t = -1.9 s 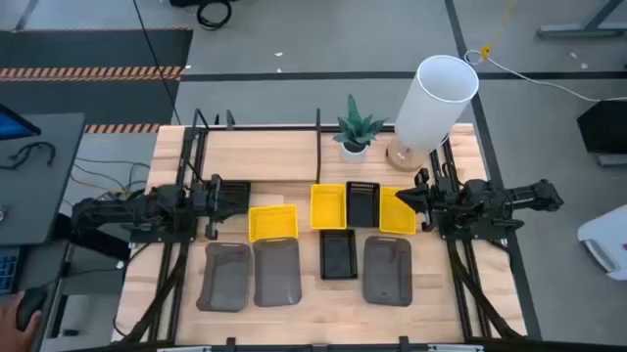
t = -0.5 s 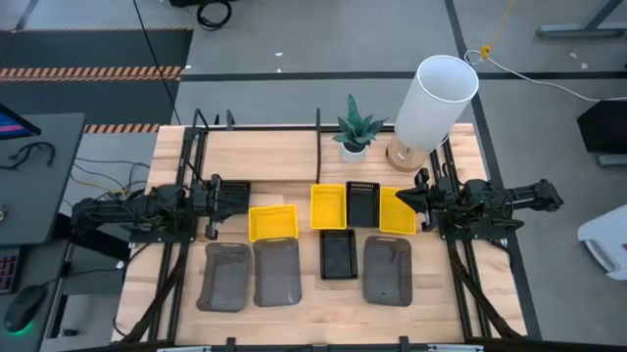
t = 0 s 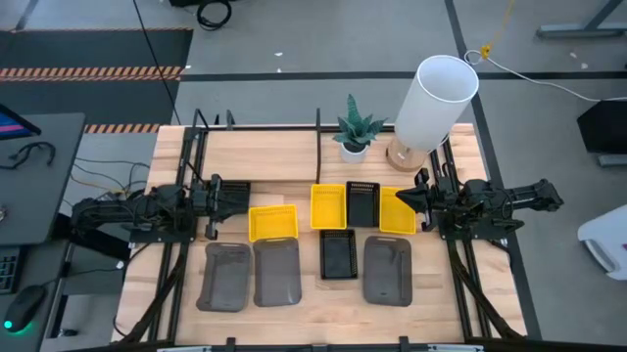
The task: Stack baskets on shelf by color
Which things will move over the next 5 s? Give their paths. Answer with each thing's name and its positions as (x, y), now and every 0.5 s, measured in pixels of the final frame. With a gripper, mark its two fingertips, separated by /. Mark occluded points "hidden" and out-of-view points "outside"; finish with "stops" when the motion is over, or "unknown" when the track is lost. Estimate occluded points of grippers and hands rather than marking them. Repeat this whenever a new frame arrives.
robot's left gripper: (245, 204)/(244, 210) (245, 204)/(244, 209) (232, 207)/(230, 211) (231, 205)/(229, 210) (233, 216)/(231, 224) (232, 226)/(232, 234) (227, 236)/(227, 246) (225, 239)/(225, 249) (226, 241)/(226, 251) (226, 244)/(227, 254) (227, 246)/(227, 253)

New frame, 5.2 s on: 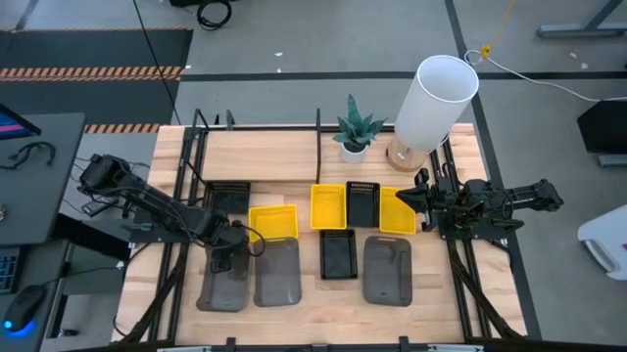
gray translucent tray: (224, 277) (231, 276) (222, 278) (240, 277) (260, 276) (277, 275) stops
robot's left gripper: (227, 247)/(227, 253) (227, 250)/(227, 251) (217, 250)/(217, 250) (227, 243)/(227, 243) (247, 246)/(248, 246) (258, 244)/(258, 244) (264, 245)/(264, 246) (266, 245)/(268, 250) (290, 227)/(294, 239) (350, 225)/(353, 236) (370, 210)/(373, 219)

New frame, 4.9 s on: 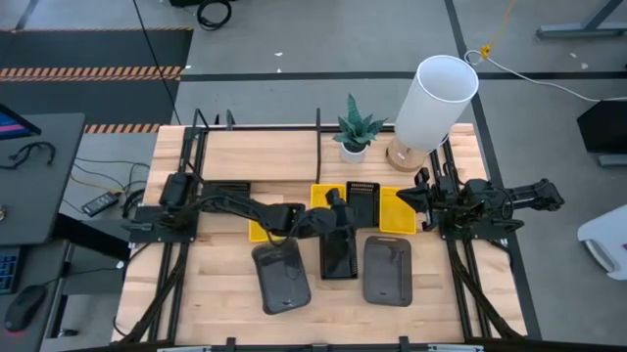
gray translucent tray: (387, 271) (387, 271) (387, 271) (385, 270) (383, 270) (384, 270) (383, 274) (362, 272) (334, 268) (305, 266) (287, 268)
robot's left gripper: (367, 213)/(370, 223) (383, 215)/(385, 224) (386, 226)/(387, 237) (382, 230)/(383, 241) (379, 233)/(379, 241) (378, 237)/(378, 237) (380, 237)/(380, 237) (356, 238)/(356, 238) (318, 226)/(318, 226) (291, 234)/(291, 235) (254, 232)/(255, 233)

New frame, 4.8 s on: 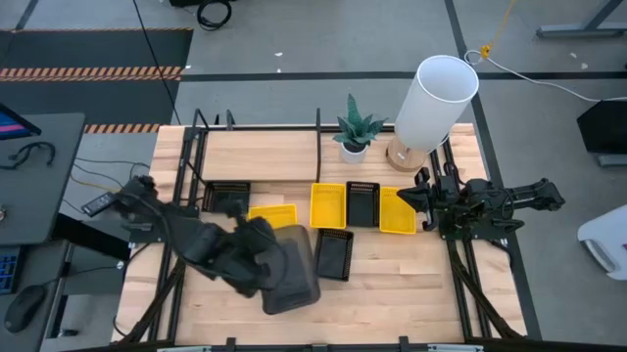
gray translucent tray: (281, 276) (282, 279) (283, 283) (285, 287) stops
gray translucent tray: (281, 276) (282, 280) (283, 284) (285, 288) stops
gray translucent tray: (288, 266) (286, 271) (284, 277) (285, 285) stops
robot's left gripper: (266, 230)/(266, 231) (256, 238)/(257, 239) (260, 245)/(261, 245) (267, 255)/(267, 256) (264, 248)/(268, 257) (259, 230)/(264, 241) (243, 218)/(245, 222) (254, 217)/(255, 219) (248, 209)/(252, 219) (228, 208)/(231, 216) (232, 211)/(234, 216)

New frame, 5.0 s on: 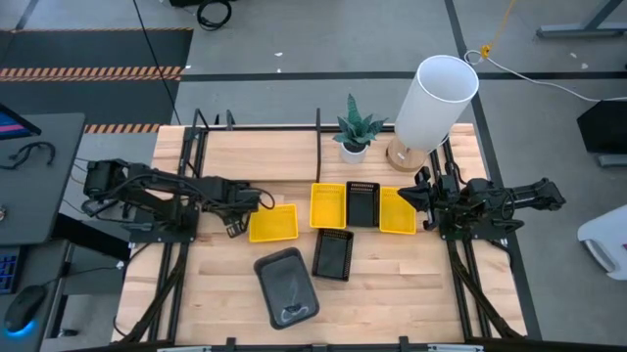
black plastic basket: (226, 198) (234, 188) (270, 193) (328, 226) (345, 252) (337, 253) (337, 250) (359, 225) (367, 210) (370, 203) (367, 216)
black plastic basket: (362, 204) (362, 204) (362, 204) (362, 204) (362, 204) (362, 204) (362, 204) (362, 204) (362, 204) (362, 207) (362, 219)
black plastic basket: (333, 254) (333, 254) (333, 254) (333, 254) (333, 254) (333, 254) (333, 254) (333, 254) (333, 254) (334, 257) (337, 269)
robot's left gripper: (232, 211)/(234, 216) (235, 211)/(235, 211) (287, 205)/(287, 205) (332, 247)/(332, 247) (334, 270)/(334, 270) (324, 266)/(324, 266) (323, 266)/(323, 266) (352, 235)/(352, 235) (356, 219)/(356, 219) (355, 206)/(355, 206) (348, 213)/(348, 213)

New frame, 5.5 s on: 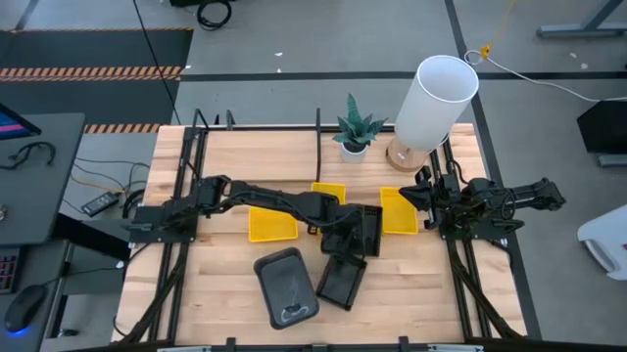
black plastic basket: (341, 281) (343, 282) (343, 283) (343, 283) (343, 283) (342, 283) (342, 283) (346, 284) (352, 281) (361, 264) (373, 224)
robot's left gripper: (348, 234)/(347, 234) (353, 231)/(345, 232) (348, 245)/(340, 250) (344, 249)/(342, 254) (343, 249)/(343, 256) (340, 249)/(340, 258) (340, 251)/(341, 259) (340, 254)/(340, 257) (341, 259)/(341, 259) (355, 237)/(355, 238) (359, 202)/(359, 202)

